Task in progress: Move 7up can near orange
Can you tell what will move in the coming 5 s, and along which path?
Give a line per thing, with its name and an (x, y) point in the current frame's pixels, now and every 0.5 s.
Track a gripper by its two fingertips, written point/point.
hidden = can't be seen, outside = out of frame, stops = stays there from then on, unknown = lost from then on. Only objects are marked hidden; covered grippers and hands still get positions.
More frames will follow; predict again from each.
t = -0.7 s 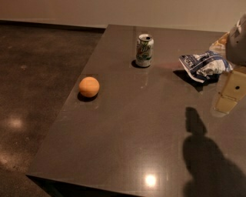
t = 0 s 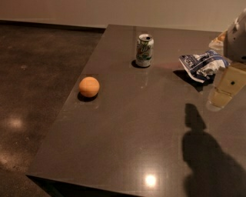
7up can: (145, 51) (145, 51) (145, 51) (145, 51) (145, 51) (145, 51) (145, 51) (145, 51) (144, 50) (142, 49) (139, 53)
robot gripper: (212, 108)/(211, 46) (199, 94)/(204, 41) (186, 81)/(197, 35) (173, 68)/(191, 34) (163, 62)/(181, 37) (151, 61)/(168, 40) (143, 61)/(159, 41) (138, 60)/(153, 41) (137, 57)/(148, 43) (136, 54)/(143, 45) (133, 59)/(138, 48)

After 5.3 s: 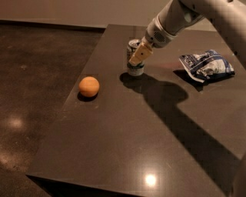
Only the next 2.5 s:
7up can: (136, 58) (132, 66) (128, 72) (123, 74) (120, 77) (118, 77)
robot gripper: (130, 63)/(135, 52) (127, 73)/(132, 60) (123, 78)/(128, 66) (119, 81)/(124, 68) (115, 84)/(120, 70) (114, 85)/(119, 71)

